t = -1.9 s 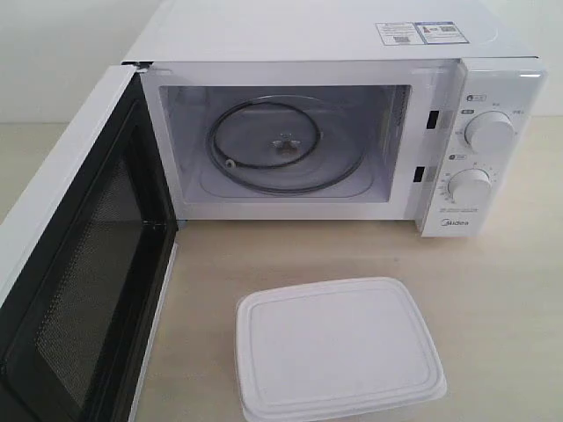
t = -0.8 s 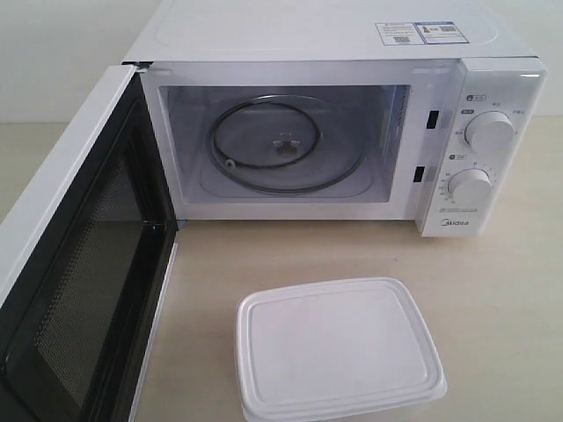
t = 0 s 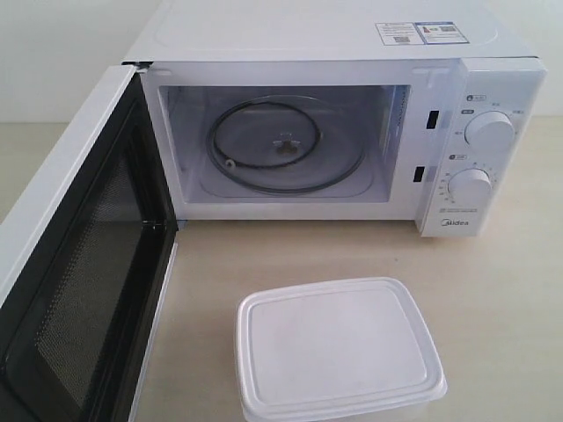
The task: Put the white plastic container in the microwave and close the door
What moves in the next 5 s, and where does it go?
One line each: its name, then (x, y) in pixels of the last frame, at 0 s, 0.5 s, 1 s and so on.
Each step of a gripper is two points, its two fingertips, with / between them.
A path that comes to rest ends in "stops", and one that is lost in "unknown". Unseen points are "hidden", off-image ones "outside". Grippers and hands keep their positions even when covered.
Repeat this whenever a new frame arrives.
white plastic container: (339, 353) (339, 353) (339, 353) (339, 353) (339, 353) (339, 353) (339, 353) (339, 353) (339, 353) (329, 338) (305, 301)
robot's right gripper: outside outside (511, 160)/(511, 160) (422, 247)/(422, 247) (412, 264)/(412, 264) (387, 287)/(387, 287) (373, 358)/(373, 357) (374, 413)/(374, 413) outside (377, 420)/(377, 420) (358, 298)/(358, 298)

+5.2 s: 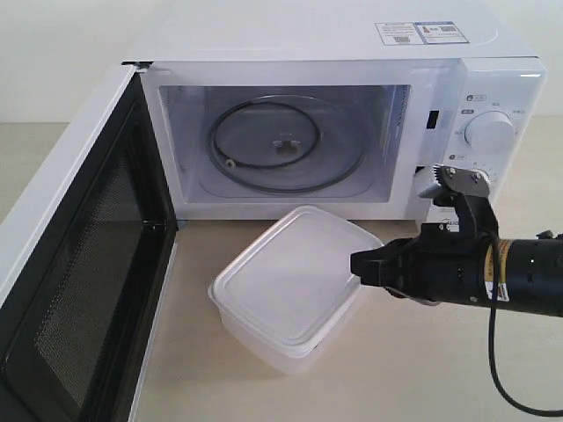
white plastic container: (297, 288) (297, 288) (297, 288) (297, 288) (297, 288) (297, 288) (297, 288) (294, 286) (288, 287) (274, 286) (259, 262)
robot's right gripper: (353, 264)/(353, 264) (391, 265)/(391, 265) (372, 293)/(372, 293) (364, 290)/(370, 298) (393, 292)/(397, 302) (365, 281)/(376, 301) (345, 276)/(365, 307) (334, 279)/(358, 309) (340, 285)/(348, 296) (335, 282)/(340, 287) (315, 262)/(320, 268)

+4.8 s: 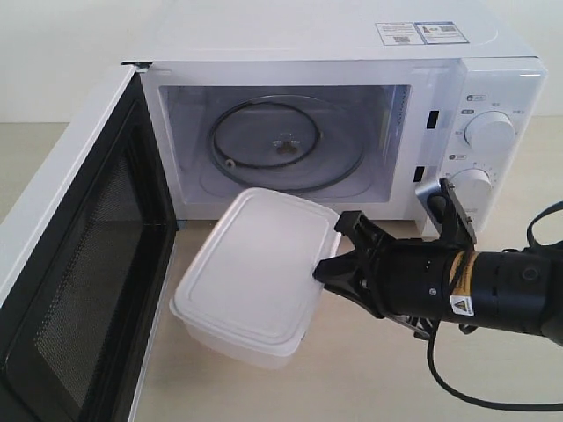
white plastic container: (256, 276) (265, 234) (277, 191) (280, 154) (284, 131) (274, 134) (263, 142) (263, 142) (263, 142) (263, 142) (268, 137)
robot's right gripper: (317, 269)/(322, 275) (320, 237)/(324, 243) (332, 197)/(336, 204) (301, 178)/(303, 186) (302, 135)/(305, 142) (302, 121)/(305, 128) (284, 127)/(297, 155) (245, 198)/(276, 213) (242, 217)/(242, 217) (245, 211)/(245, 211) (216, 184)/(216, 184)

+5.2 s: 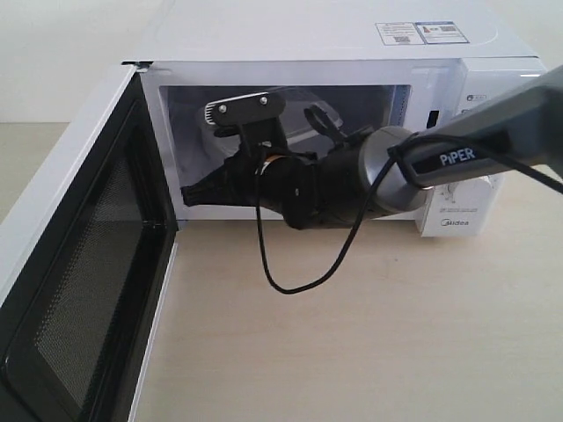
microwave door: (81, 266) (81, 266) (81, 266) (81, 266) (81, 266) (78, 265) (77, 265) (77, 265) (77, 265) (127, 256) (221, 241)
robot's left gripper: outside outside outside outside outside outside outside outside outside (60, 226)/(63, 225) (150, 226)/(153, 226)
robot's right gripper: (228, 171)/(228, 171) (178, 206)/(178, 206) (259, 217)/(259, 217) (386, 181)/(386, 181) (383, 185)/(383, 185) (396, 174)/(396, 174) (475, 127)/(475, 127) (515, 116)/(515, 116) outside outside outside

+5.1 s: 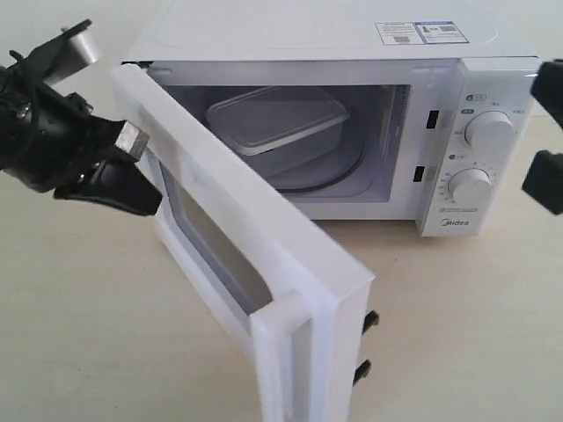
microwave door: (239, 237) (268, 203) (288, 172) (288, 164) (288, 168) (288, 165) (289, 158) (289, 155) stops
robot's left gripper: (161, 203)/(164, 203) (202, 114)/(205, 113) (191, 58)/(194, 58) outside outside outside outside outside outside outside outside
robot's right gripper: (531, 68)/(531, 68) (413, 176)/(413, 176) (336, 170)/(336, 170) (319, 142)/(319, 142) (383, 137)/(383, 137) (402, 120)/(402, 120) (418, 84)/(418, 84) (417, 82)/(417, 82) (386, 109)/(386, 109) (426, 135)/(426, 135) (437, 137)/(438, 137)

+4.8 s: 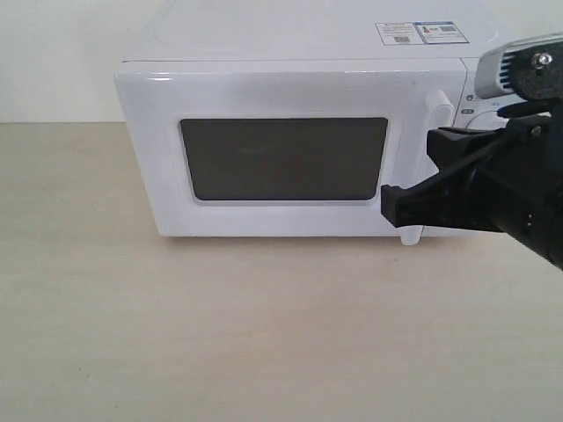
robot's right gripper: (437, 135)/(437, 135) (445, 127)/(445, 127) outside outside outside outside outside outside outside stops

